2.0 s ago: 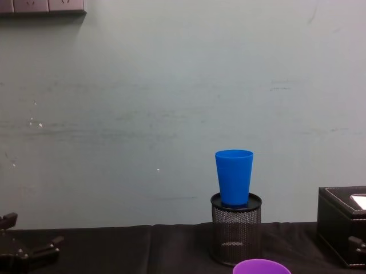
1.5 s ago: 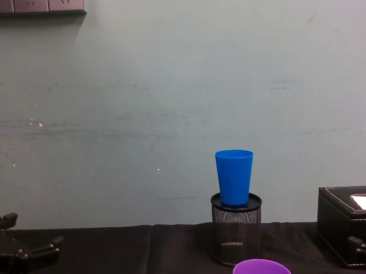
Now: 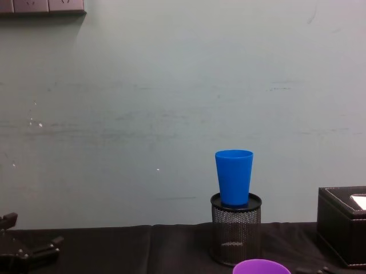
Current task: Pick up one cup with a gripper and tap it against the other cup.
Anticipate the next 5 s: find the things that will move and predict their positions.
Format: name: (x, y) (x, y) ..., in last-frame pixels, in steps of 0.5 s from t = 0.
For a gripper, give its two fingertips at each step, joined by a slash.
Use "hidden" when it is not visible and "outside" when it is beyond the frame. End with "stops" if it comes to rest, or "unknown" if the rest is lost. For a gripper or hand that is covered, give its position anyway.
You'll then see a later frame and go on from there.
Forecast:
purple plastic cup: (261, 273) (261, 273) (262, 273) (265, 260) (268, 237) (270, 223) stops
right gripper: (254, 273)/(299, 273) (247, 273)/(289, 267) (241, 273)/(280, 260) (239, 256)/(278, 240) (241, 227)/(280, 211) (242, 210)/(281, 194) stops

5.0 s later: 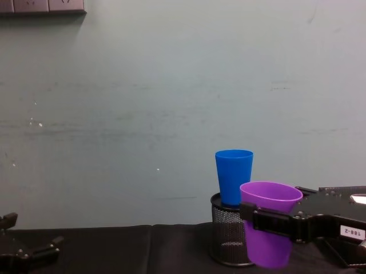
purple plastic cup: (270, 223) (270, 223) (270, 223) (270, 223) (270, 223) (270, 223) (269, 225) (262, 213) (255, 200) (251, 193) (251, 191)
right gripper: (242, 211)/(281, 194) (242, 211)/(281, 194) (242, 211)/(281, 194) (242, 211)/(281, 194) (242, 211)/(281, 194) (242, 211)/(281, 194) (242, 213)/(276, 198) (237, 201)/(268, 189) (232, 188)/(260, 179) (228, 179)/(256, 172) (228, 178)/(256, 171)

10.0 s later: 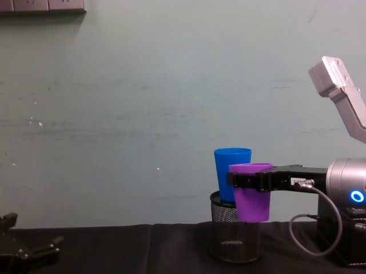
purple plastic cup: (251, 192) (251, 192) (251, 192) (251, 192) (251, 192) (251, 192) (251, 192) (255, 197) (269, 220) (264, 270) (265, 273)
right gripper: (228, 178)/(256, 171) (228, 178)/(256, 171) (228, 178)/(256, 171) (228, 178)/(256, 171) (228, 178)/(256, 171) (228, 178)/(256, 171) (228, 178)/(256, 171) (231, 183)/(261, 176) (242, 206)/(277, 195) (237, 261)/(279, 246) (247, 226)/(291, 208)

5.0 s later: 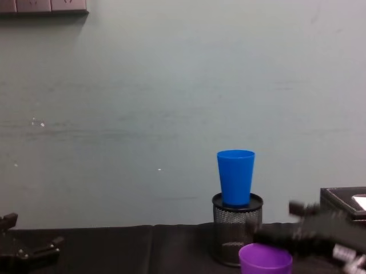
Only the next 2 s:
right gripper: (248, 225)/(292, 207) (245, 232)/(289, 213) (272, 229)/(317, 211) (306, 224)/(352, 208) (326, 224)/(365, 209)

